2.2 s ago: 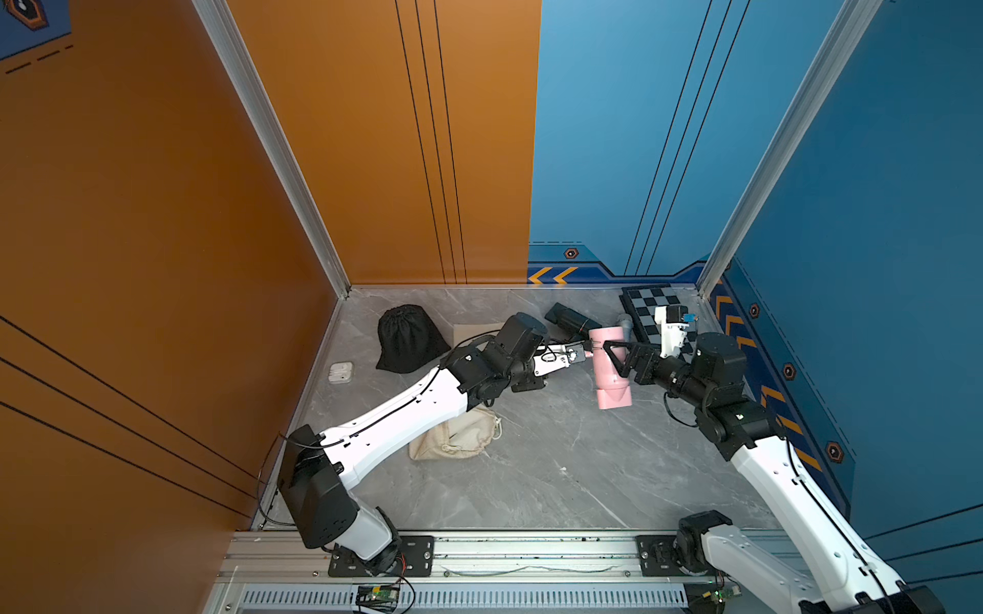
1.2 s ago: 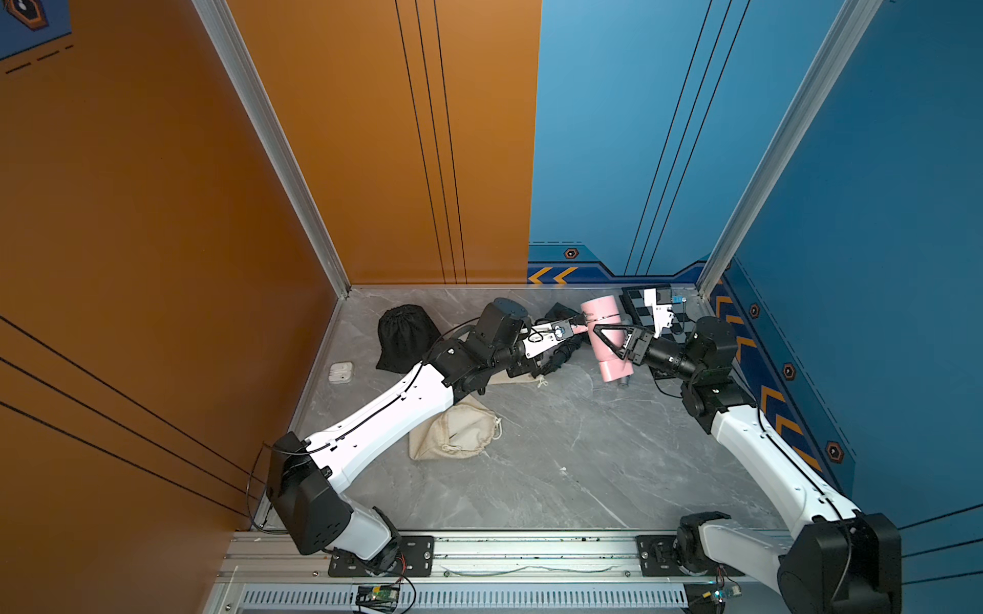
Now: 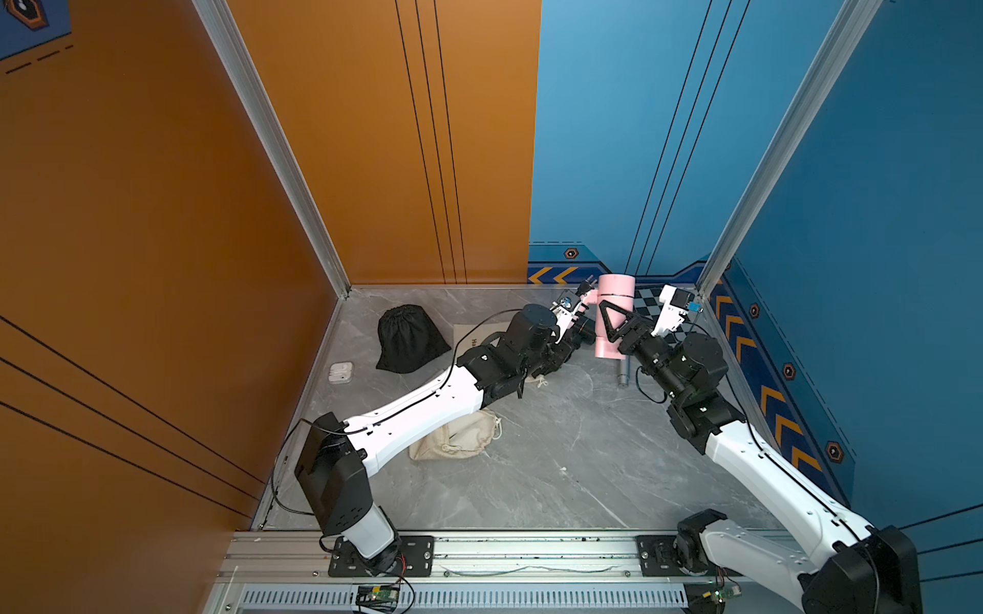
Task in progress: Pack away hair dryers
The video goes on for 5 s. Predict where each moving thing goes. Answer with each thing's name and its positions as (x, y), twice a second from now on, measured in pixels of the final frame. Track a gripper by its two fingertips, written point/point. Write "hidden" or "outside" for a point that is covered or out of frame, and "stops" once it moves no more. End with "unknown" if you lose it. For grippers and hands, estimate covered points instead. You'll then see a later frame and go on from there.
pink hair dryer: (608, 315) (609, 306) (612, 301) (612, 304) (601, 314) (587, 331) (578, 340) (578, 335) (578, 330) stops
robot's left gripper: (560, 322)/(571, 331) (572, 315)/(586, 321) (579, 311)/(593, 315) (570, 310)/(596, 320) (567, 328)/(596, 342) (517, 320)/(545, 327) (534, 337)/(555, 337) (550, 355)/(568, 354) (551, 354)/(569, 354) (555, 348)/(568, 347) (558, 344)/(566, 343)
robot's right gripper: (601, 304)/(615, 309) (601, 295)/(615, 301) (604, 290)/(617, 295) (608, 294)/(618, 297) (597, 305)/(608, 309) (583, 327)/(594, 331) (576, 335)/(584, 338) (576, 331)/(584, 334) (574, 324)/(584, 328) (578, 316)/(586, 321) (577, 315)/(585, 320)

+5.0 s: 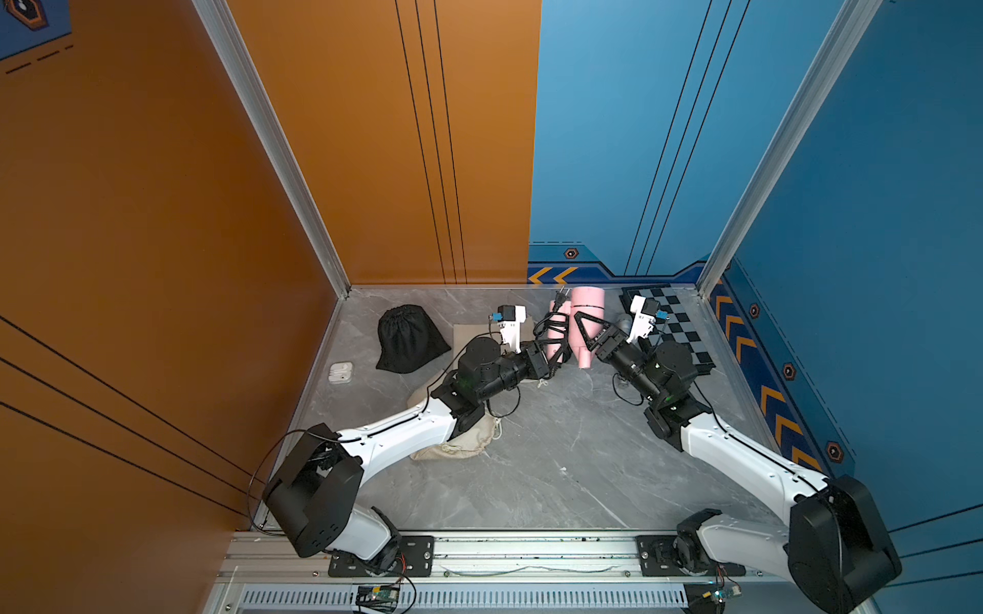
pink hair dryer: (578, 324) (576, 324) (555, 325) (515, 319) (468, 318) (440, 322) (431, 326) (431, 327) (433, 327) (455, 325) (497, 338)
beige drawstring bag: (450, 422) (450, 422) (450, 422) (450, 422) (450, 422) (450, 422) (450, 422) (471, 412) (505, 394) (593, 351) (587, 412)
robot's left gripper: (558, 344)/(566, 343) (555, 342)/(563, 341) (539, 346)/(549, 347) (493, 334)/(505, 334) (443, 333)/(456, 331) (418, 341)/(433, 339) (411, 344)/(425, 341) (409, 344)/(423, 341) (413, 343)/(427, 340) (438, 337)/(451, 335) (478, 341)/(491, 340)
robot's right gripper: (577, 315)/(585, 320) (575, 315)/(584, 320) (572, 318)/(583, 324) (577, 343)/(599, 343) (518, 423)/(538, 405) (472, 423)/(486, 400) (451, 414)/(463, 394) (460, 409)/(460, 409) (508, 362)/(509, 361) (624, 298)/(625, 298) (598, 403)/(599, 403)

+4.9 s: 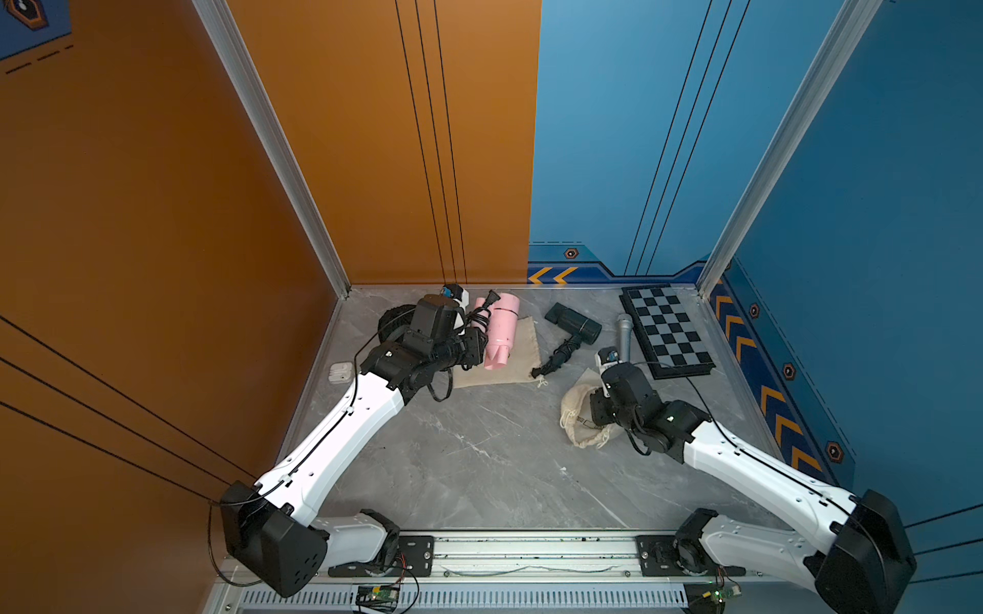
pink hair dryer: (495, 328) (505, 378) (523, 398) (541, 419) (559, 439) (560, 435) (555, 425) (547, 412) (544, 400) (545, 390) (547, 381)
beige drawstring bag: (588, 411) (582, 414) (580, 412) (577, 410) (574, 408) (570, 409) (564, 409) (561, 402) (563, 386) (571, 366) (578, 346)
robot's left gripper: (474, 339)/(487, 339) (485, 387)/(497, 386) (504, 433)/(514, 433) (519, 439)/(529, 440) (533, 443)/(544, 445) (540, 436)/(550, 439) (535, 423)/(545, 425) (527, 409)/(537, 410) (533, 406)/(543, 407) (545, 403)/(555, 404) (531, 380)/(541, 380)
robot's right gripper: (597, 392)/(598, 392) (588, 401)/(589, 401) (581, 388)/(582, 388) (579, 385)/(579, 385) (574, 382)/(575, 382) (566, 384)/(567, 384) (562, 387)/(562, 387) (557, 392)/(558, 392) (553, 388)/(554, 388) (543, 382)/(544, 382) (553, 371)/(554, 371)

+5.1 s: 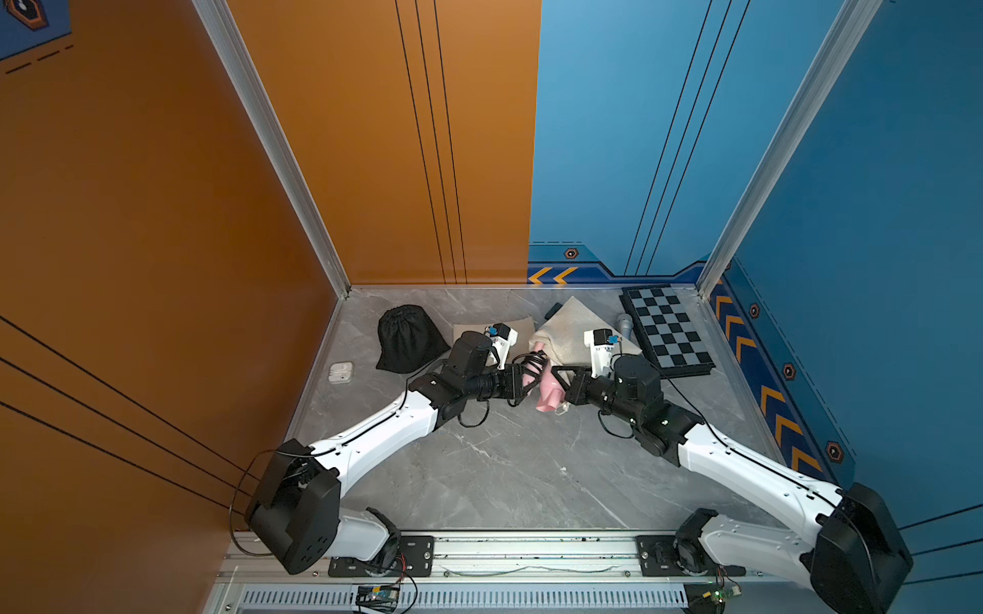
pink hair dryer: (547, 379) (551, 382) (556, 388) (557, 396) (559, 404) (562, 411) (561, 408) (564, 410) (569, 413) (574, 418) (566, 406)
beige drawstring bag: (579, 342) (586, 349) (588, 357) (582, 370) (582, 385) (582, 401) (583, 398) (582, 394) (584, 393) (587, 398) (581, 379)
robot's left gripper: (529, 378)/(539, 378) (535, 382)/(545, 382) (540, 385)/(549, 384) (539, 402)/(549, 402) (543, 418)/(552, 418) (549, 414)/(557, 415) (546, 404)/(554, 405) (551, 409)/(559, 411) stops
robot's right gripper: (553, 370)/(554, 370) (542, 373)/(543, 373) (542, 372)/(543, 373) (547, 388)/(548, 388) (550, 402)/(550, 403) (559, 399)/(560, 399) (572, 385)/(572, 385) (571, 383)/(572, 382) (567, 385)/(568, 385) (571, 374)/(571, 374) (558, 385)/(558, 385)

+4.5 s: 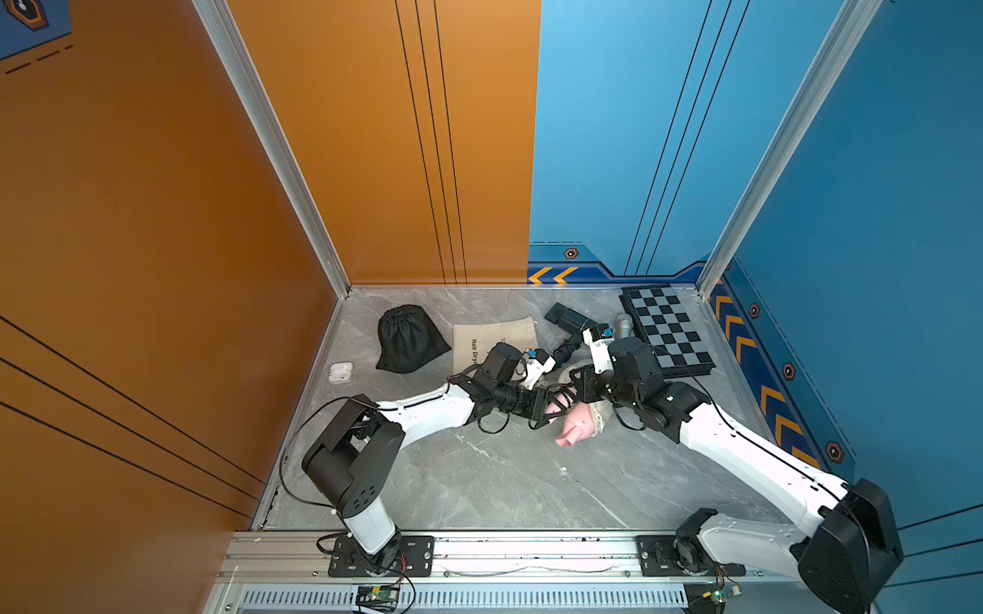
pink hair dryer: (574, 418) (566, 406) (558, 395) (556, 392) (562, 399) (567, 404) (570, 408) (571, 408) (571, 405) stops
beige drawstring bag: (587, 398) (581, 379) (576, 361) (572, 359) (574, 374) (576, 385) (576, 393) stops
robot's left gripper: (558, 411)/(566, 413) (557, 409)/(565, 411) (543, 387)/(551, 388) (543, 384)/(552, 384) (548, 391)/(558, 391) (556, 401)/(568, 401) (537, 397)/(568, 400) (518, 404)/(542, 413) (516, 421)/(536, 429) (535, 398)/(552, 406) (548, 394)/(548, 394)
robot's right gripper: (571, 374)/(571, 374) (558, 385)/(558, 385) (558, 388)/(558, 389) (546, 385)/(546, 385) (554, 390)/(554, 390) (563, 400)/(564, 400) (567, 398)/(568, 398) (570, 395)/(570, 395) (571, 385)/(571, 386) stops

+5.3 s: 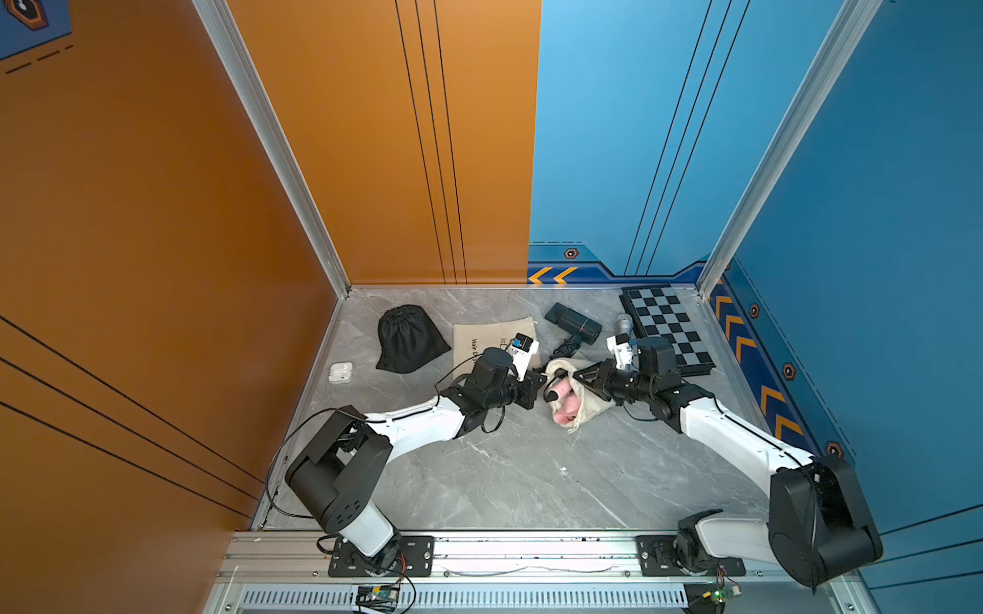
pink hair dryer: (571, 398) (565, 405) (565, 405) (565, 405) (565, 403) (561, 393) (544, 385) (539, 385) (539, 385) (538, 381) (528, 370)
beige drawstring bag: (581, 393) (585, 402) (585, 402) (585, 402) (585, 400) (573, 393) (544, 386) (538, 389) (538, 390) (534, 384) (527, 373)
robot's left gripper: (545, 379)/(545, 379) (544, 383)/(544, 383) (541, 384)/(541, 384) (539, 383)/(539, 383) (537, 381)/(537, 381) (533, 377)/(533, 377) (520, 328)/(520, 329) (514, 354)/(515, 354) (517, 352)/(517, 352) stops
robot's right gripper: (574, 375)/(578, 379) (571, 394)/(587, 398) (561, 443)/(579, 441) (547, 441)/(567, 440) (553, 436)/(553, 436) (566, 399)/(566, 400) (592, 366)/(593, 366) (576, 374)/(576, 374) (567, 366)/(582, 372) (569, 380)/(585, 384) (569, 368)/(582, 370)

